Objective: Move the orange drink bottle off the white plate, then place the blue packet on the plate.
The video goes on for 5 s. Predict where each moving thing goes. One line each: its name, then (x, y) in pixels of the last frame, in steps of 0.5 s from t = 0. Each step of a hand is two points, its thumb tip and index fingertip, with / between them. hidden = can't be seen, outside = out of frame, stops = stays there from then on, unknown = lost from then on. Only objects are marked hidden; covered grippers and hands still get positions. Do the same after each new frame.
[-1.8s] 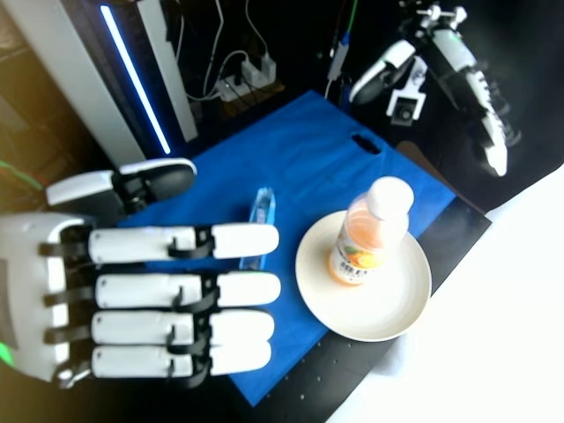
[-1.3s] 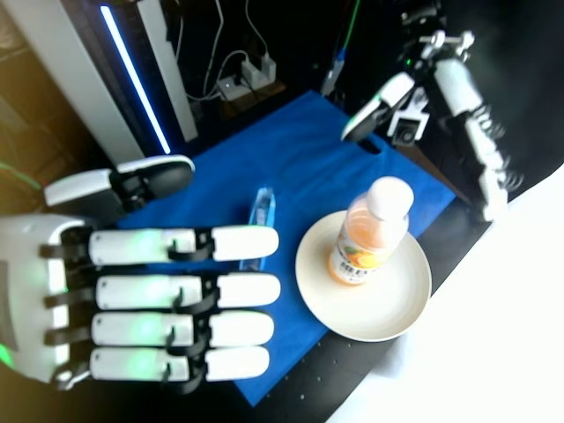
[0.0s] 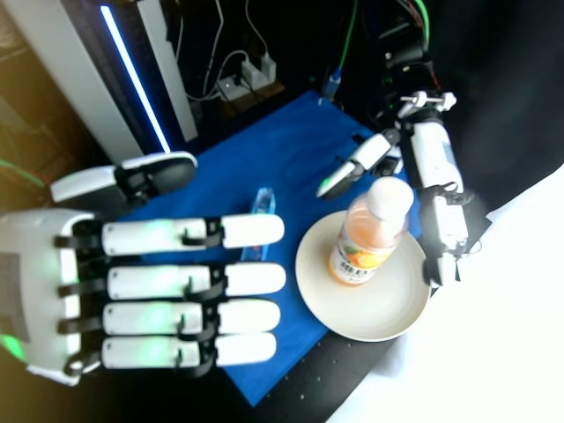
orange drink bottle: (369, 234) (369, 234) (369, 234) (380, 208) (391, 182) (384, 132) (373, 108) (349, 114) (342, 123) (342, 132) (347, 130)
left robot hand: (196, 165)/(283, 228) (196, 163)/(283, 226) (196, 162)/(284, 223) (199, 161)/(286, 219) (203, 160)/(289, 215) (202, 148)/(291, 196) (199, 142)/(290, 191) (199, 141)/(289, 191) (203, 139)/(293, 182) stops
right robot hand: (319, 195)/(445, 284) (315, 201)/(433, 290) (310, 208)/(420, 296) (325, 191)/(407, 264) (339, 174)/(394, 233) (335, 125)/(384, 179) (329, 100)/(371, 152) (312, 104)/(346, 152) (308, 111)/(340, 159) (308, 120)/(339, 168) (313, 122)/(358, 173)

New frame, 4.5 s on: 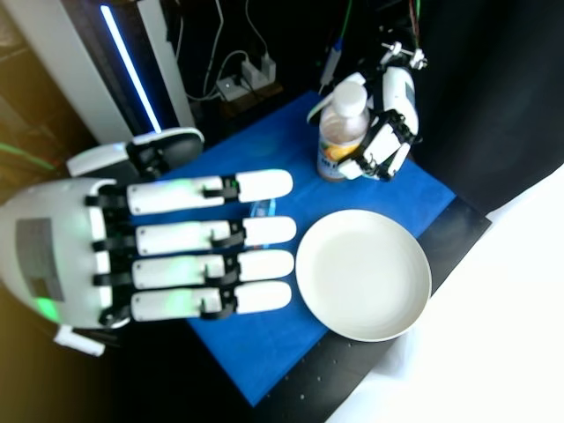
blue packet: (255, 245) (255, 245) (255, 245) (255, 245) (255, 245) (254, 245) (254, 245) (252, 245) (275, 226) (313, 227) (337, 242)
left robot hand: (203, 139)/(292, 182) (202, 139)/(292, 184) (200, 142)/(291, 183) (200, 161)/(298, 183) (210, 186)/(308, 216) (224, 206)/(298, 236) (236, 218)/(282, 236) (245, 228)/(268, 236) (271, 205)/(292, 213) (311, 202)/(333, 211) (336, 217)/(359, 227)
right robot hand: (308, 120)/(339, 168) (313, 122)/(358, 173) (317, 120)/(382, 178) (332, 101)/(426, 169) (353, 87)/(456, 152) (357, 85)/(463, 148) (356, 84)/(466, 147) (355, 83)/(468, 145) (354, 82)/(470, 143) (350, 83)/(462, 146) (347, 82)/(460, 146)

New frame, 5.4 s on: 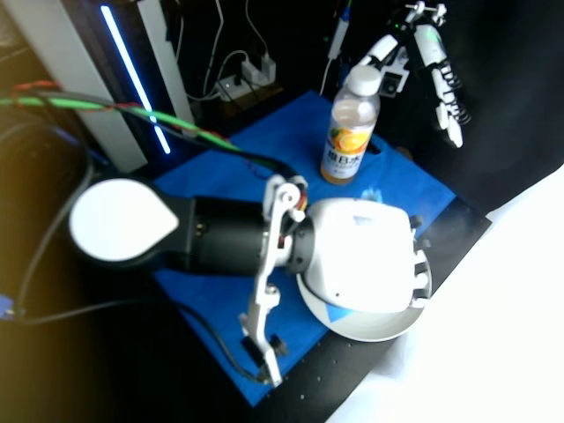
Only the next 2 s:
left robot hand: (352, 231)/(375, 242) (349, 237)/(373, 248) (340, 216)/(408, 229) (330, 194)/(443, 211) (321, 173)/(478, 193)

